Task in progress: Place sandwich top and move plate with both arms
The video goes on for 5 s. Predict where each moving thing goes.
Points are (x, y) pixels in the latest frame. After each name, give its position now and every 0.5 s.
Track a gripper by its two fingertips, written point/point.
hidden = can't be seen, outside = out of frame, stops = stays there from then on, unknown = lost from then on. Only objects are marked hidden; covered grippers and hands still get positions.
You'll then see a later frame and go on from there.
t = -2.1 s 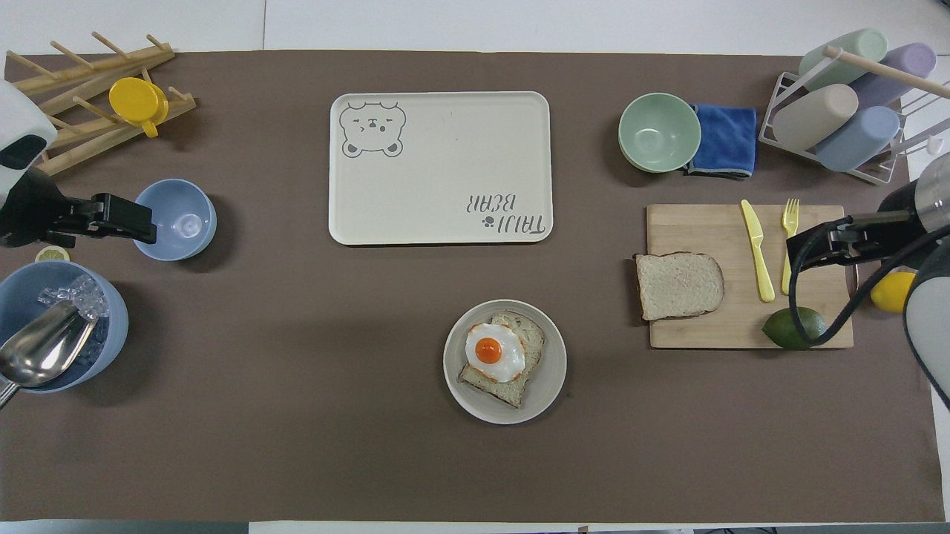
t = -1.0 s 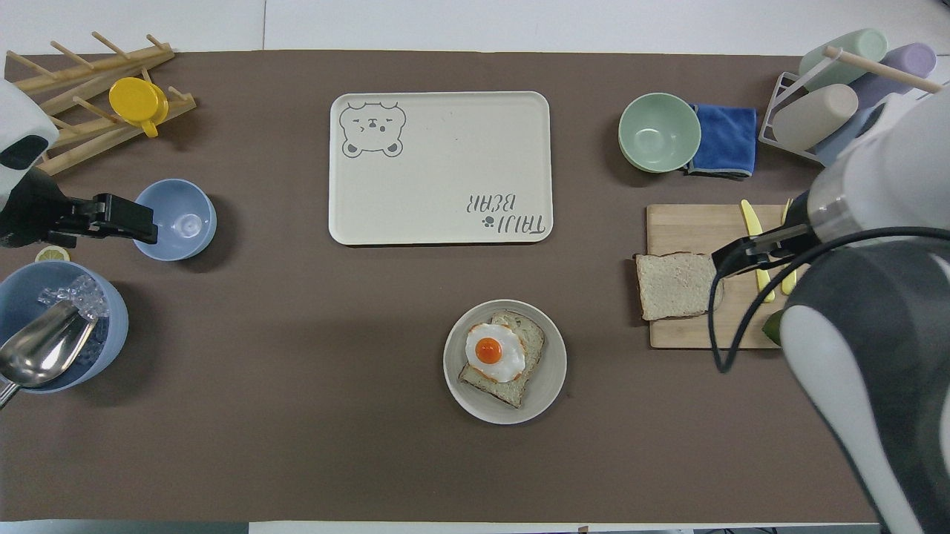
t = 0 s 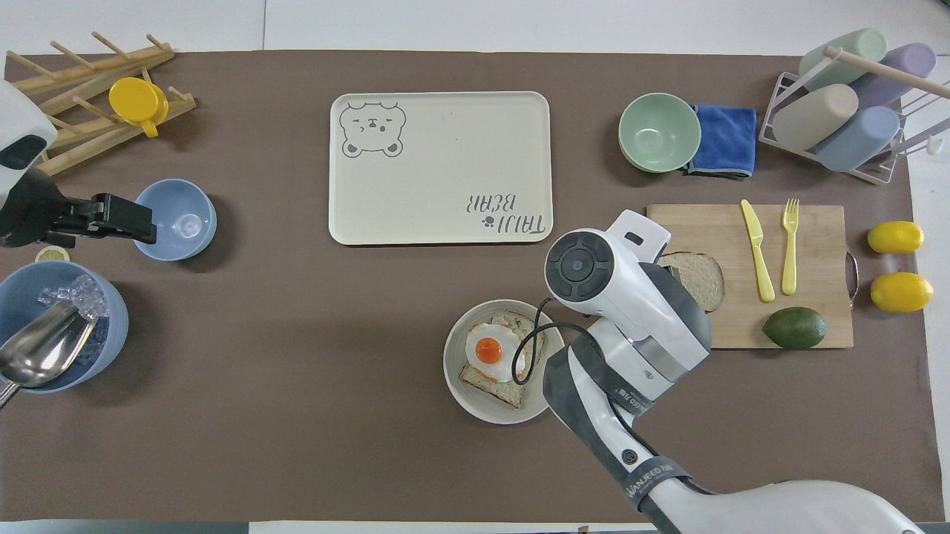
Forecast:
plain bread slice: (678, 285) (678, 285) (678, 285) (678, 285) (671, 286) (604, 311) (519, 362) (509, 371) stops
robot's right gripper: (660, 285)/(604, 297) (678, 275)/(624, 286) (676, 282)/(626, 292) (669, 285)/(638, 291) (654, 290)/(646, 292) (573, 320)/(567, 321) (511, 363)/(506, 364) (494, 372)/(489, 373) (491, 371)/(456, 374) (531, 316)/(469, 318) (649, 279)/(577, 270)

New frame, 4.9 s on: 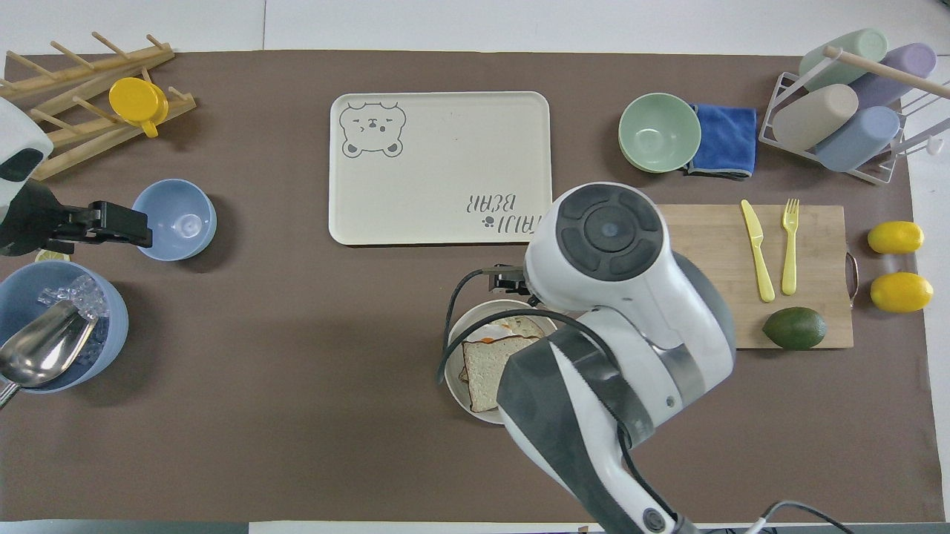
plain bread slice: (508, 372) (508, 372) (508, 372) (508, 372) (508, 372) (508, 372) (508, 372) (508, 372) (506, 372) (498, 355) (458, 265)
round white plate: (505, 362) (505, 362) (505, 362) (505, 362) (505, 362) (505, 362) (505, 362) (505, 362) (503, 362) (494, 344) (451, 259)
bread slice with fried egg: (502, 357) (502, 357) (502, 357) (502, 357) (502, 357) (502, 357) (502, 357) (502, 357) (500, 357) (491, 340) (449, 256)
robot's left gripper: (149, 240)/(75, 247) (214, 243)/(145, 249) (328, 265)/(267, 268) (407, 314)/(353, 316) (441, 341)/(390, 343) (455, 350)/(412, 351) (455, 356)/(428, 356) (454, 357)/(436, 357) (447, 356)/(445, 356) (437, 343)/(435, 343) (388, 272)/(386, 273)
robot's right gripper: (617, 283)/(548, 276) (796, 284)/(714, 281) (841, 275)/(759, 277) (842, 265)/(763, 271) (854, 265)/(774, 270) stops

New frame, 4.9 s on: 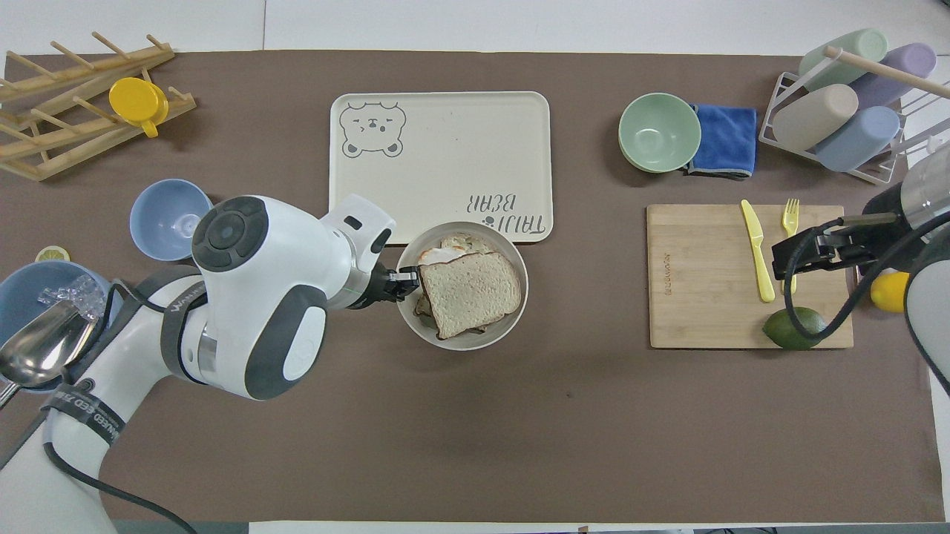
plain bread slice: (469, 294) (434, 194) (437, 169) (441, 159) stops
round white plate: (462, 286) (428, 192) (431, 168) stops
bread slice with fried egg: (459, 283) (427, 189) (430, 166) (436, 158) stops
robot's left gripper: (402, 294)/(400, 295) (363, 198)/(361, 199) (373, 172)/(372, 173) (383, 174)/(381, 175) (387, 174)/(373, 181) (376, 153)/(329, 172) (246, 143)/(187, 162) (147, 204)/(71, 215) (139, 262)/(63, 271) (152, 256)/(77, 260) (146, 251)/(67, 252)

